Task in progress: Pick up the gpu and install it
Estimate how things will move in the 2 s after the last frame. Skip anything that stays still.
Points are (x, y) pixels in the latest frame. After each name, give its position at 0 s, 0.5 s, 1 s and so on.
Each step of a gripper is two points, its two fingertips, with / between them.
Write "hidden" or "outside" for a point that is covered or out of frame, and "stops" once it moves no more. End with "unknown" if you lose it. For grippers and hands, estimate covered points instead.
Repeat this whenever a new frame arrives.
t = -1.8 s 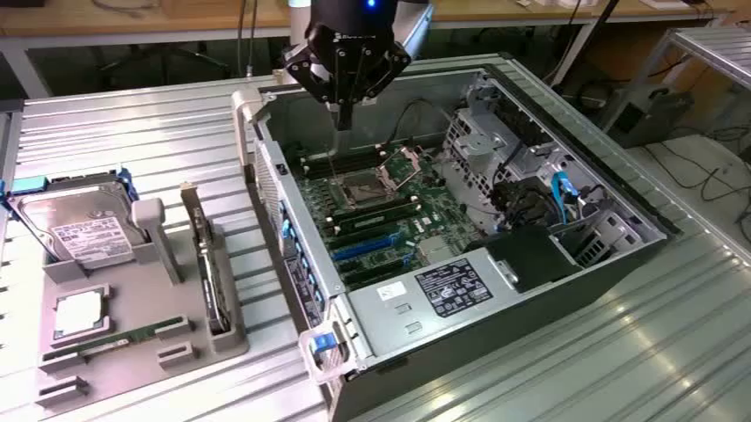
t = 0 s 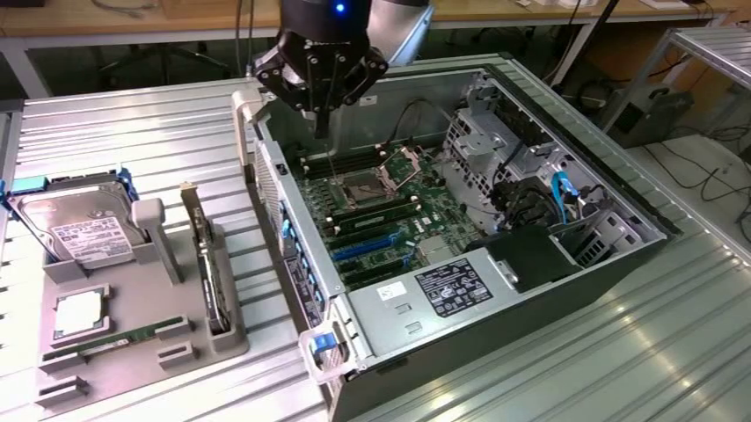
gripper: (321, 135)/(320, 135) (301, 142)/(301, 142) (282, 149)/(282, 149) (263, 156)/(262, 156) (240, 165)/(239, 165)

